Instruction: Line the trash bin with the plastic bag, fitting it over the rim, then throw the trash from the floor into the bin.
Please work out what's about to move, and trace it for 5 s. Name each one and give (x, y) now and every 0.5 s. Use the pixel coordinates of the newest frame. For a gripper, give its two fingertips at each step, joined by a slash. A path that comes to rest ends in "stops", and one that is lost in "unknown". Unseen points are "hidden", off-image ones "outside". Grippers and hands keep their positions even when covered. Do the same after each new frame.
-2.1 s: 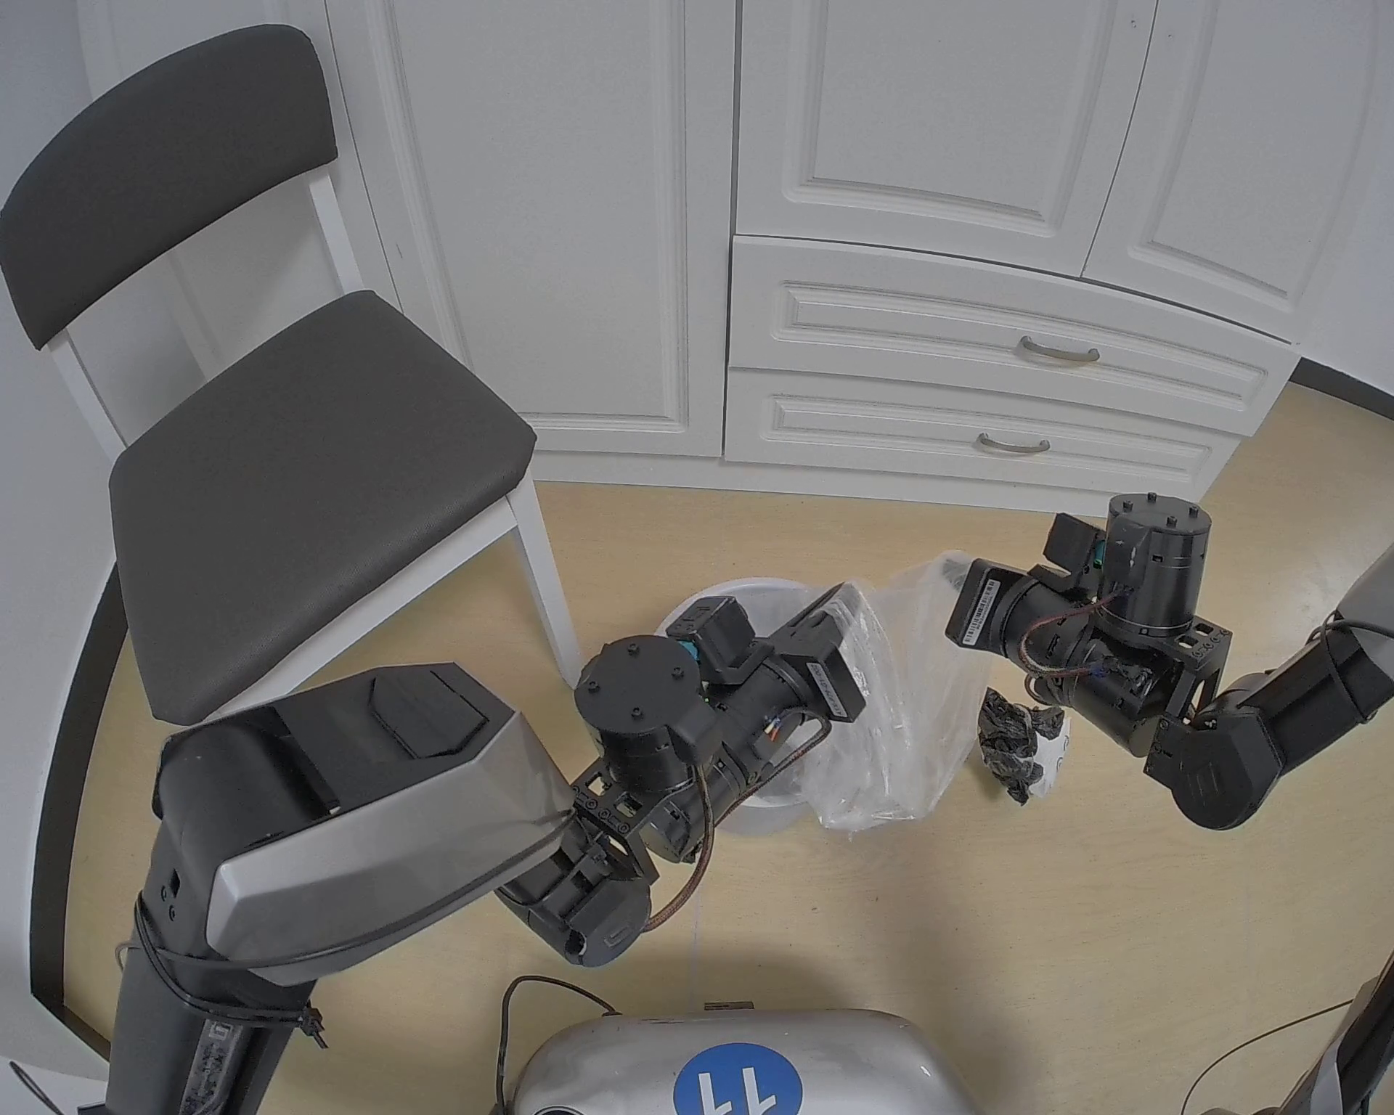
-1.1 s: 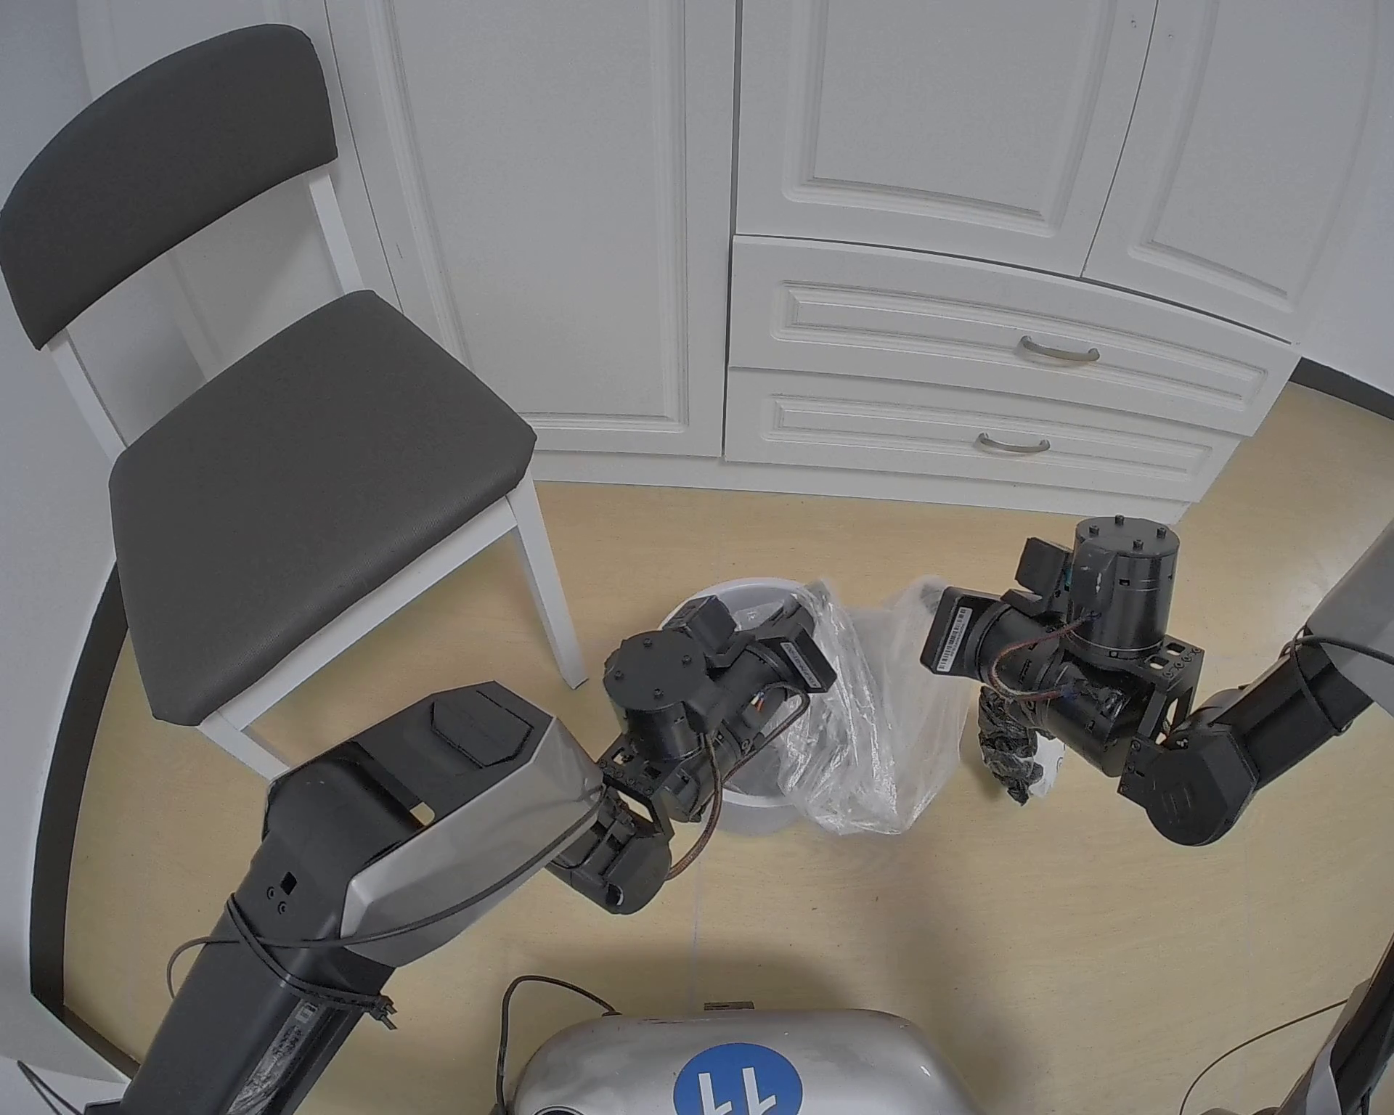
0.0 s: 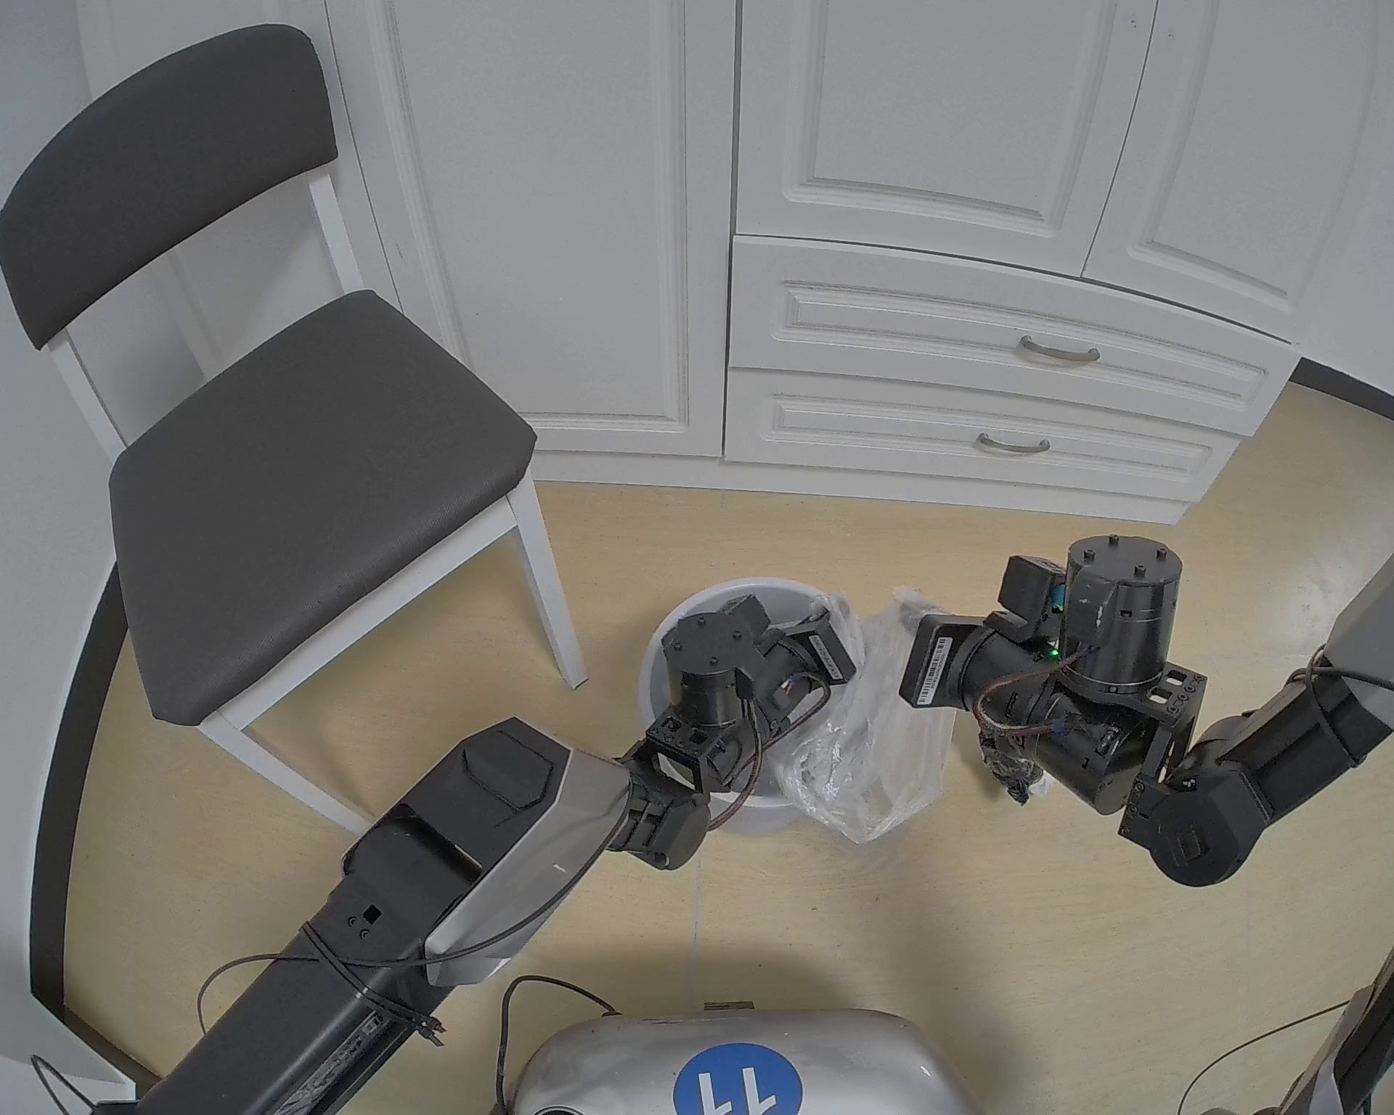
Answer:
clear plastic bag: (863, 716) (821, 714) (774, 722) (745, 714) (756, 706) (757, 706) (759, 707) (763, 691) (772, 675) (781, 688) (789, 719)
robot's left gripper: (840, 601)/(844, 600) (775, 606)/(780, 605) (678, 610)/(682, 609) (642, 598)/(647, 596) (686, 581)/(691, 579) (652, 585)/(656, 583) (627, 591)/(632, 591) (587, 601)/(592, 601) (572, 589)/(576, 590) (574, 612)/(578, 613) (571, 643)/(576, 644)
robot's right gripper: (906, 610)/(912, 610) (865, 603)/(870, 604) (801, 603)/(805, 605) (781, 631)/(786, 633) (828, 632)/(832, 634) (852, 607)/(856, 609) (917, 597)/(922, 598) (960, 638)/(965, 638) (982, 646)/(987, 645) (1014, 678)/(1019, 677) (1024, 731)/(1028, 729)

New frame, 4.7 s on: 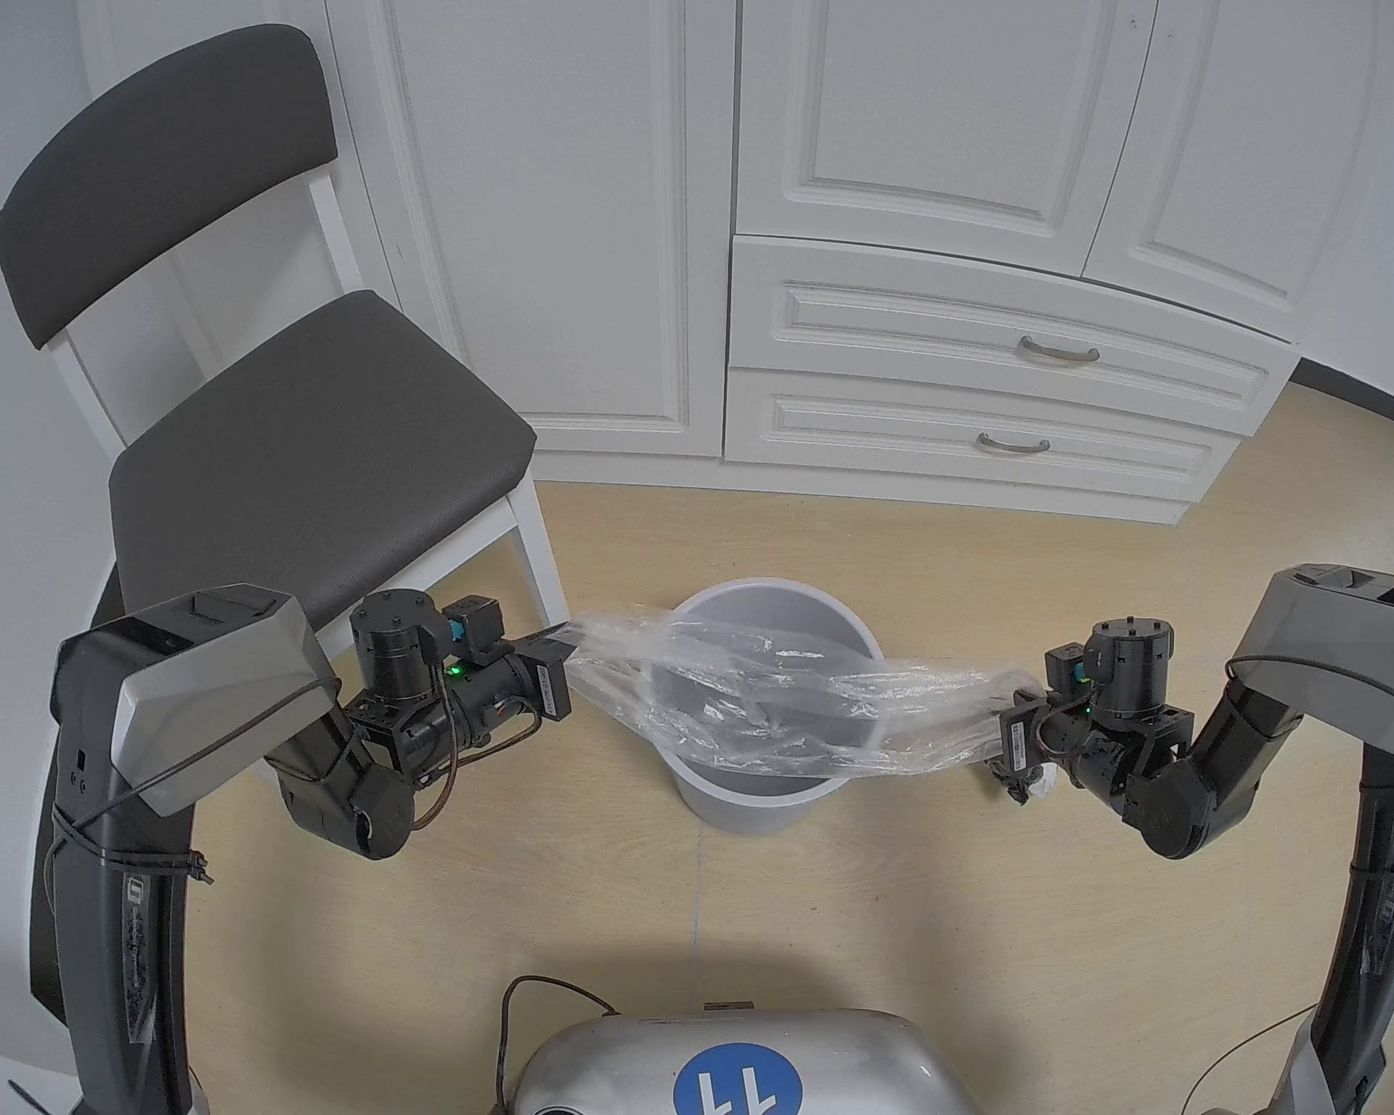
clear plastic bag: (784, 701) (793, 732) (793, 753) (791, 767) (785, 753) (778, 749) (779, 749) (785, 748) (796, 747) (808, 745) (813, 736)
robot's left gripper: (575, 628)/(580, 629) (573, 678)/(578, 680) (573, 726)/(577, 729) (590, 744)/(594, 746) (614, 694)/(619, 695) (592, 673)/(596, 674) (586, 668)/(590, 669) (590, 683)/(595, 685) stops
robot's right gripper: (1021, 697)/(1025, 696) (1026, 750)/(1031, 747) (1023, 791)/(1027, 788) (1016, 793)/(1020, 790) (983, 738)/(987, 736) (997, 737)/(1001, 735) (1006, 741)/(1010, 739) (1002, 752)/(1006, 750) (962, 788)/(1043, 735) (1009, 804)/(1065, 733) (1039, 786)/(1091, 715)

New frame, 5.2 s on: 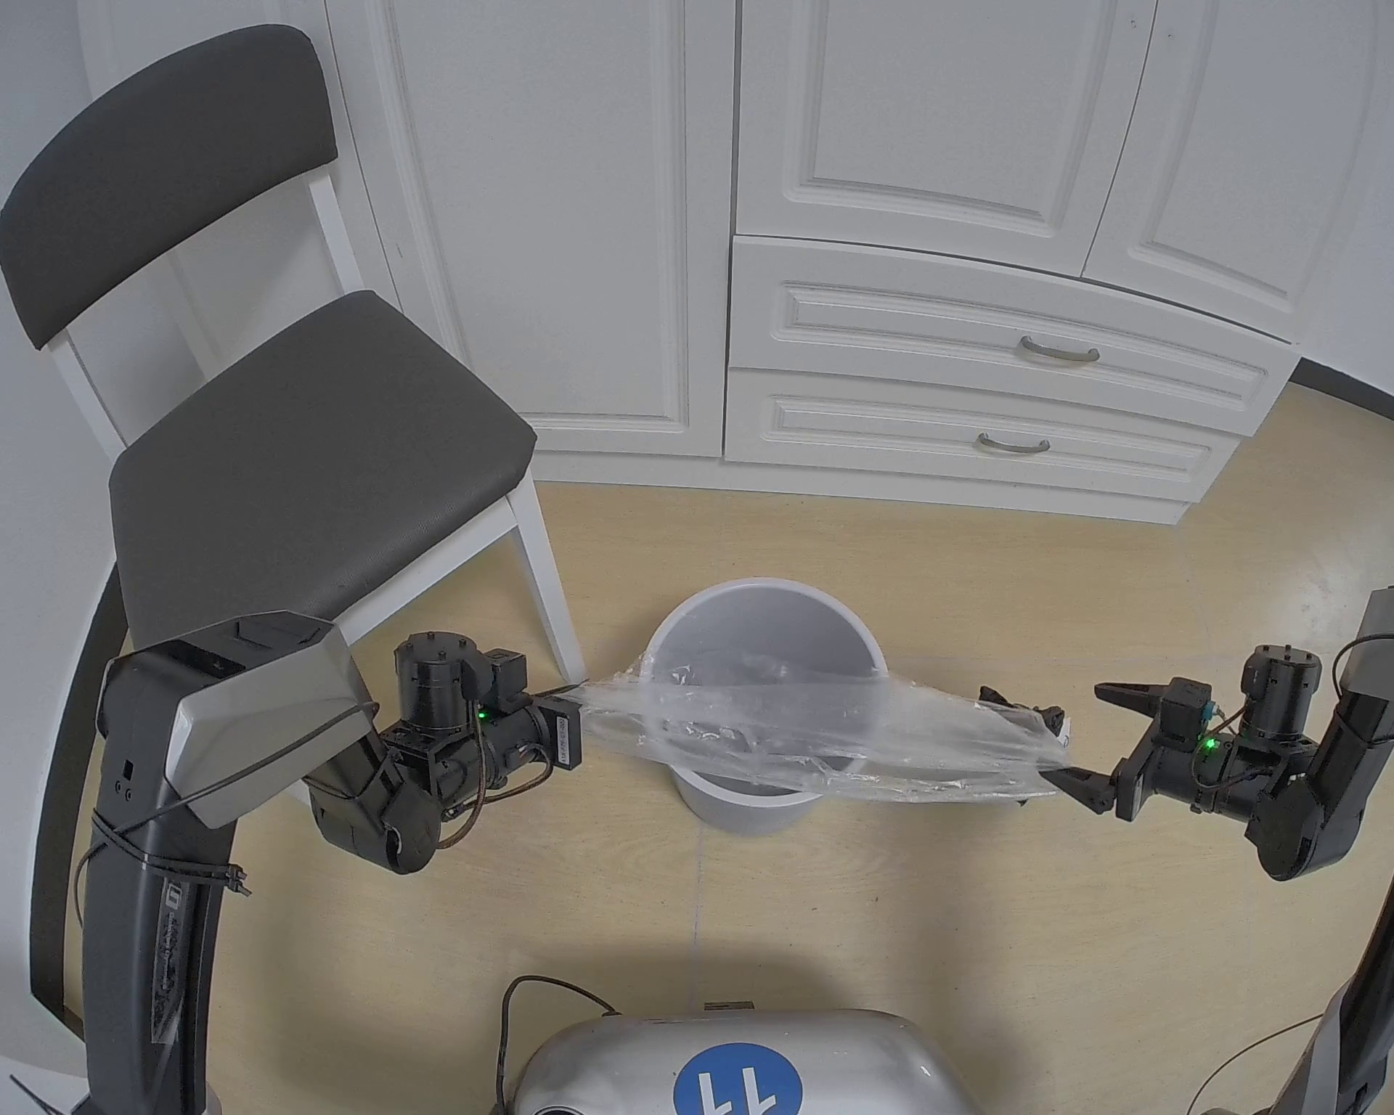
clear plastic bag: (815, 732) (809, 734) (801, 743) (790, 754) (783, 754) (775, 753) (775, 750) (775, 750) (773, 751) (774, 742) (776, 718)
robot's left gripper: (579, 691)/(583, 692) (579, 688)/(583, 689) (634, 677)/(639, 679) (619, 705)/(624, 707) (591, 694)/(596, 695) (584, 695)/(589, 696) (563, 688)/(601, 698) (543, 672)/(627, 695) (544, 675)/(627, 699) (544, 673)/(628, 697) (560, 678)/(638, 718)
robot's right gripper: (1043, 763)/(1098, 692) (1032, 725)/(1091, 658) (961, 714)/(1047, 656) (919, 746)/(1009, 681) (873, 832)/(963, 754) (814, 779)/(917, 725) (794, 792)/(896, 737) (784, 788)/(884, 738) (786, 755)/(885, 715) (820, 732)/(841, 725) (817, 667)/(822, 666)

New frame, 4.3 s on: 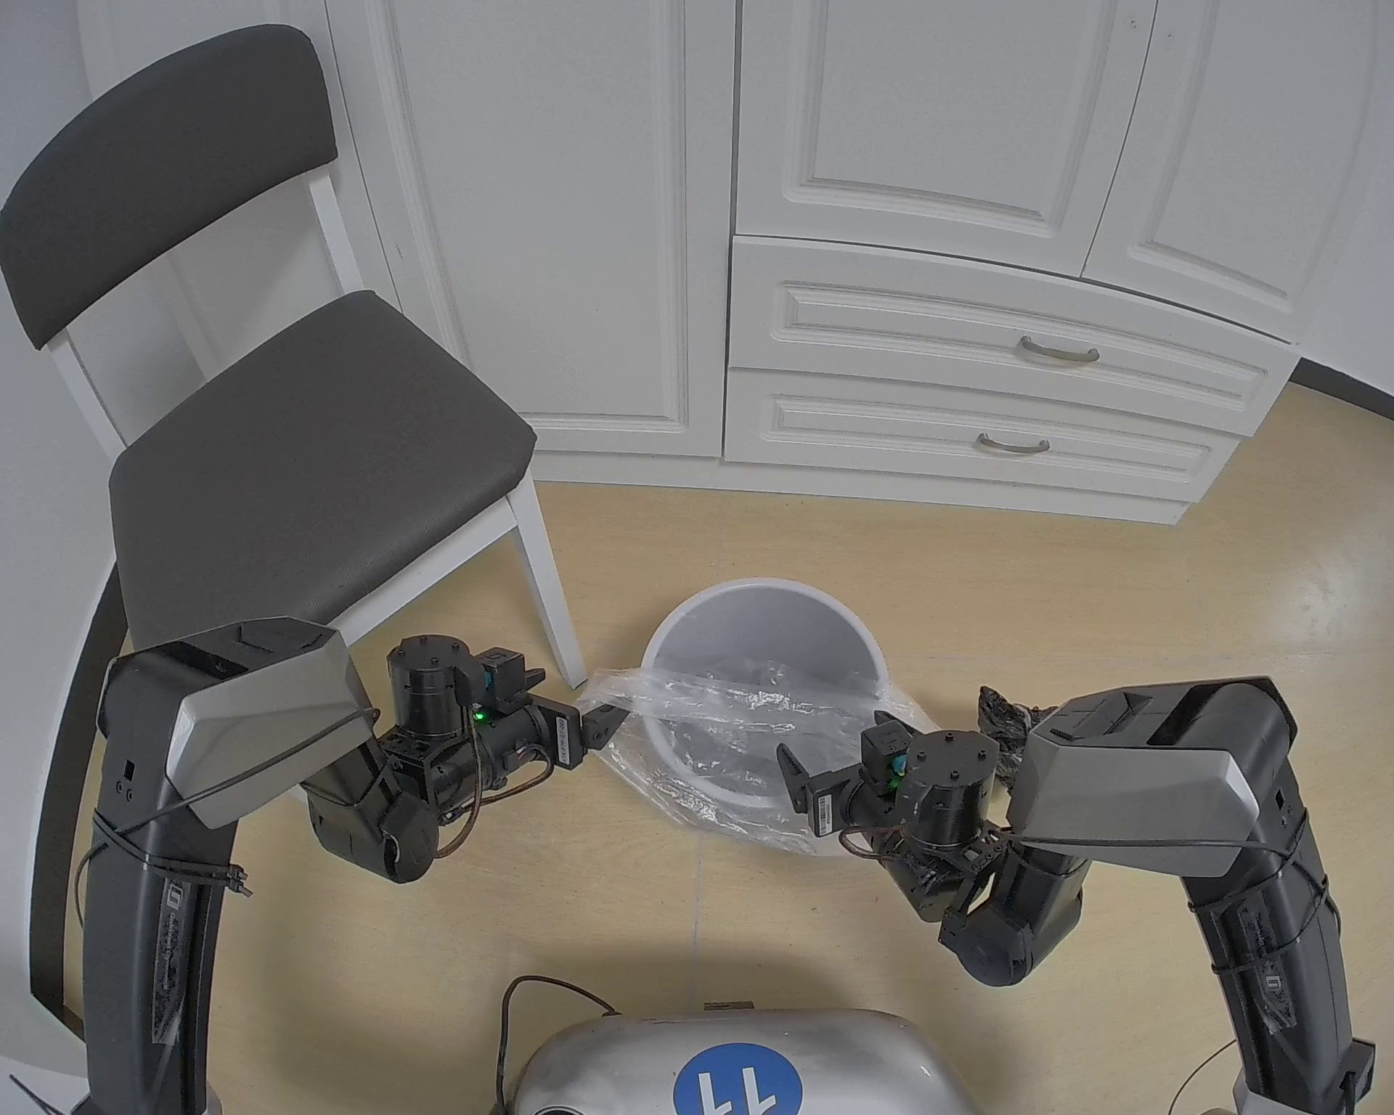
clear plastic bag: (773, 751) (775, 727) (778, 703) (780, 679) stops
robot's left gripper: (544, 674)/(628, 697) (554, 677)/(635, 708) (560, 686)/(638, 730) (554, 665)/(635, 711) (547, 640)/(630, 687) (548, 638)/(631, 686) (548, 642)/(631, 691) (561, 641)/(648, 686) (579, 599)/(674, 624) (594, 591)/(687, 610) (599, 595)/(690, 613)
robot's right gripper: (786, 747)/(875, 717) (823, 705)/(828, 704) (807, 602)/(813, 602) (775, 525)/(779, 525) (764, 553)/(769, 553) (742, 522)/(754, 520) (697, 549)/(797, 532) (764, 586)/(871, 571) (838, 592)/(943, 592) (867, 592)/(968, 597) (883, 593)/(980, 598)

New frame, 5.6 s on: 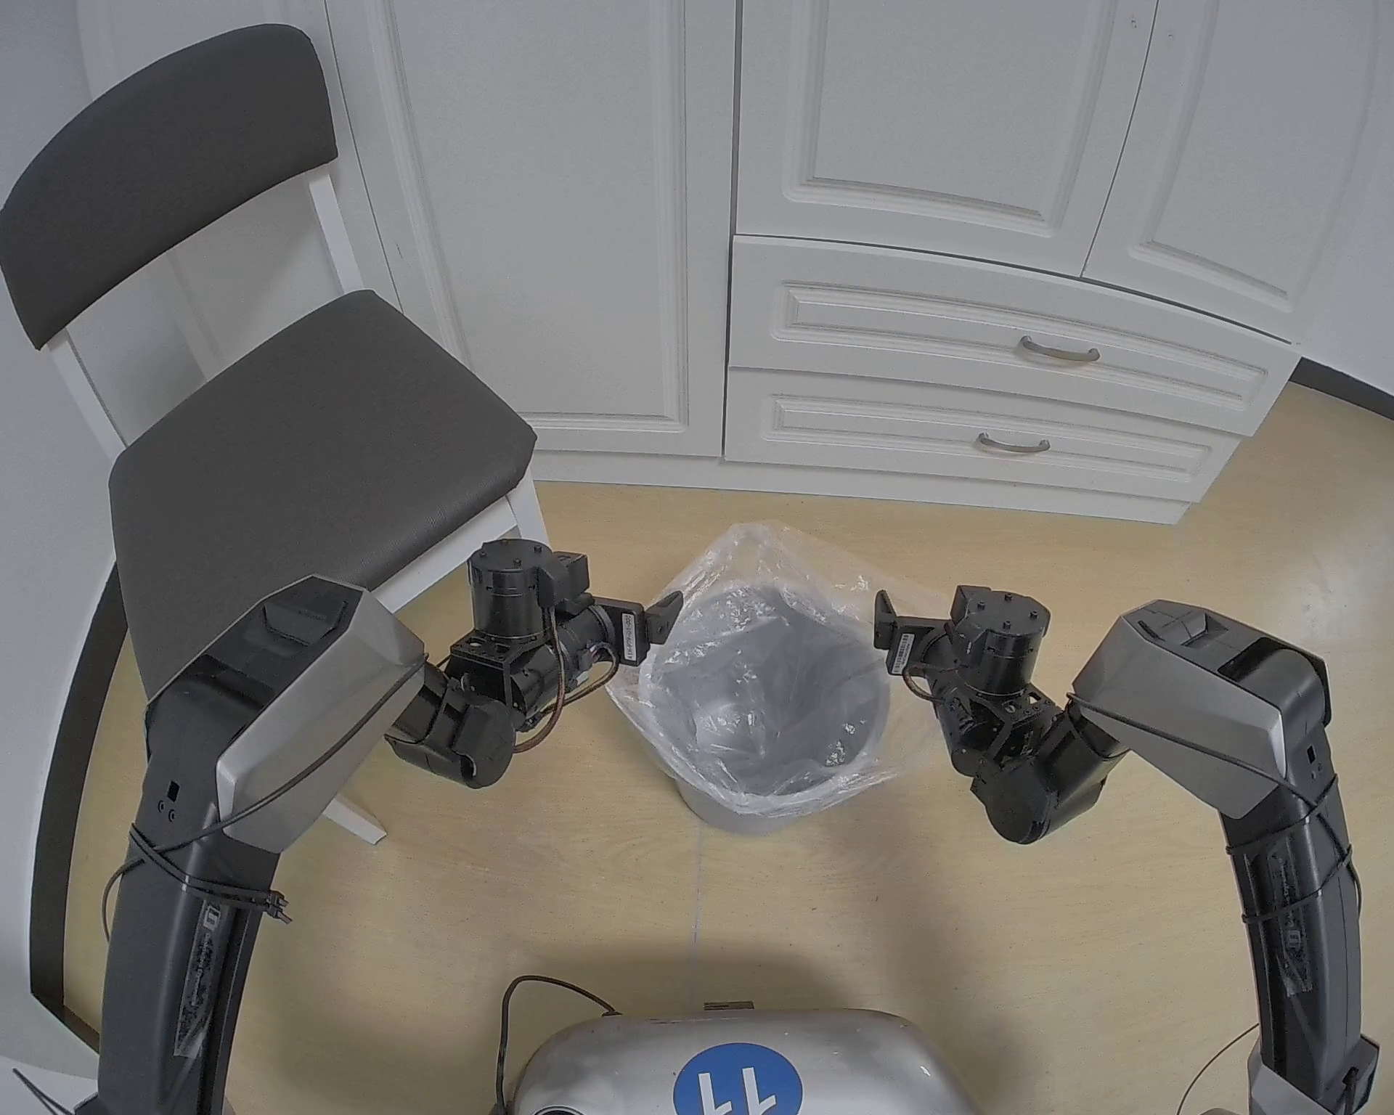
clear plastic bag: (773, 677) (771, 677) (769, 679) (767, 682) (764, 688) (762, 690) (762, 692) (761, 699) stops
robot's left gripper: (586, 583)/(676, 596) (571, 578)/(659, 588) (569, 581)/(657, 589) (567, 586)/(655, 594) (564, 600)/(651, 608) (559, 600)/(646, 608) (557, 600)/(643, 608) (556, 613)/(641, 621) (545, 638)/(630, 647) stops
robot's right gripper: (885, 596)/(977, 603) (885, 583)/(973, 597) (894, 577)/(978, 595) (891, 590)/(972, 608) (895, 603)/(975, 620) (904, 595)/(984, 613) (909, 621)/(987, 638) (902, 645)/(979, 662) (899, 665)/(976, 680) (903, 683)/(980, 697) (912, 672)/(989, 689)

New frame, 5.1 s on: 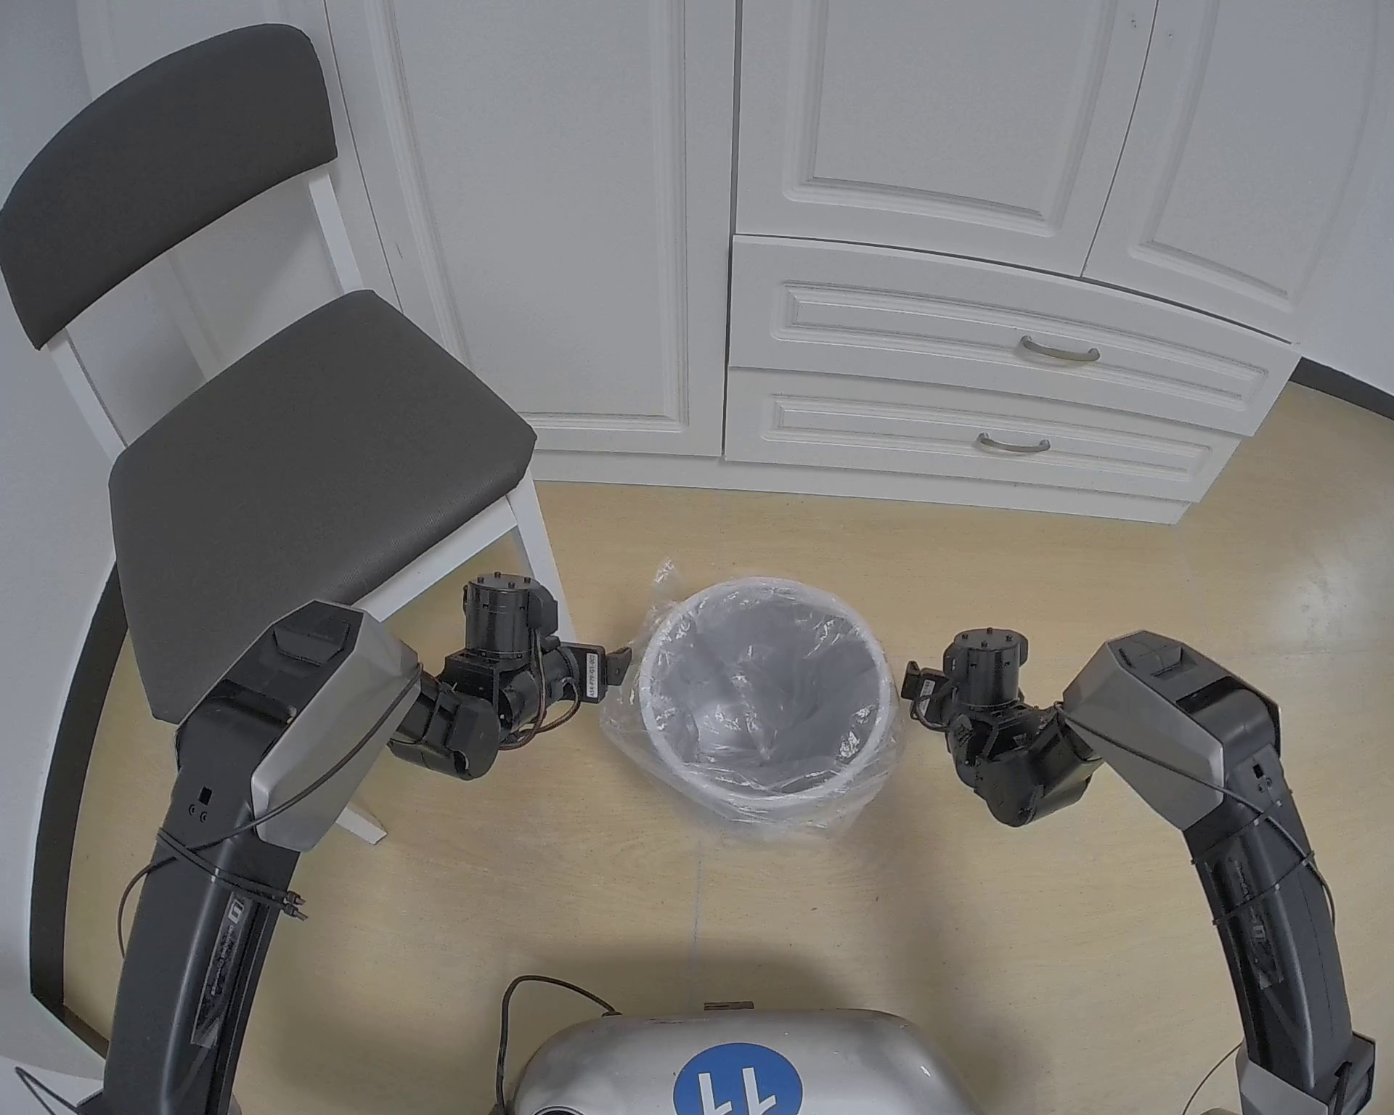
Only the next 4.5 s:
robot's left gripper: (541, 641)/(625, 650) (544, 612)/(630, 620) (541, 606)/(628, 613) (540, 601)/(627, 608) (544, 612)/(635, 623) (565, 660)/(656, 694) (565, 681)/(654, 722) (550, 697)/(634, 745) (546, 715)/(626, 763) (552, 719)/(632, 762)
robot's right gripper: (916, 665)/(995, 682) (912, 640)/(995, 657) (895, 700)/(981, 704) (849, 772)/(941, 759) (863, 828)/(953, 796) (879, 827)/(970, 788) (881, 825)/(972, 786) (882, 828)/(973, 787) (883, 827)/(974, 787) (905, 778)/(1000, 740)

